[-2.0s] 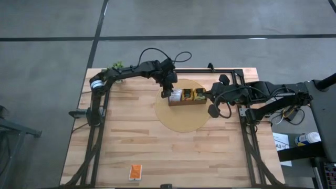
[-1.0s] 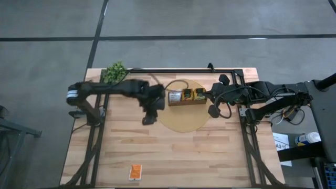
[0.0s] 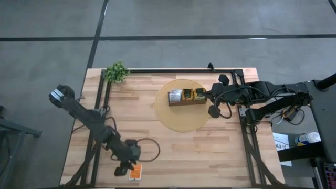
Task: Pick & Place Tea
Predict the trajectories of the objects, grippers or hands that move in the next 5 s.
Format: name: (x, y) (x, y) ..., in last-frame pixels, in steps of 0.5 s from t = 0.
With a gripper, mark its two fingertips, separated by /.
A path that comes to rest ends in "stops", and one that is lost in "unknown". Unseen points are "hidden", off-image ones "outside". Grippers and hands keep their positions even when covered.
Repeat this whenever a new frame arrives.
orange and white tea packet: (135, 172) (135, 172) (136, 170) (136, 167) (135, 169) (135, 169) (135, 168) (134, 168) (134, 167) (134, 167) (135, 164)
robot's left gripper: (136, 165)/(134, 170) (131, 179)/(130, 184) (131, 178)/(130, 183) (132, 173)/(131, 177) (132, 169)/(131, 174) (133, 173)/(132, 178) (134, 177)/(133, 182) (131, 174)/(130, 179) (131, 174)/(131, 179) (130, 171)/(130, 175) (129, 171)/(129, 171)

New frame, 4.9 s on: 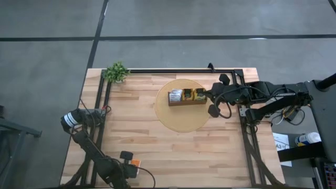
orange and white tea packet: (134, 167) (141, 154) (160, 113) (172, 103) (178, 99) (177, 97) (175, 95) stops
robot's left gripper: (129, 172)/(129, 172) (136, 159)/(136, 159) (159, 116)/(159, 116) (166, 101)/(166, 101) (175, 97)/(175, 97) (174, 97)/(174, 97) (170, 95)/(170, 95) (170, 95)/(170, 95) (172, 95)/(172, 95) (171, 93)/(172, 95) (172, 91)/(173, 93)
robot's right gripper: (203, 93)/(203, 93) (202, 93)/(202, 93) (203, 94)/(203, 94) (203, 94)/(203, 94) (213, 91)/(213, 91) (218, 89)/(218, 89) stops

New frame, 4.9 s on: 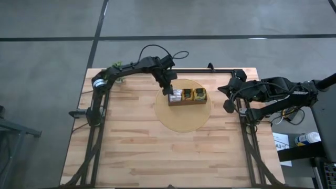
robot's left gripper: (172, 91)/(172, 93) (171, 89)/(171, 91) (158, 98)/(158, 98) (147, 101)/(147, 101) (142, 117)/(142, 117) (137, 117)/(137, 117) (133, 117)/(133, 117) stops
robot's right gripper: (218, 89)/(218, 89) (216, 94)/(216, 93) (209, 104)/(209, 104) (213, 104)/(213, 104) (213, 109)/(213, 109) (217, 108)/(217, 108) (216, 108)/(216, 108) (213, 110)/(213, 110) stops

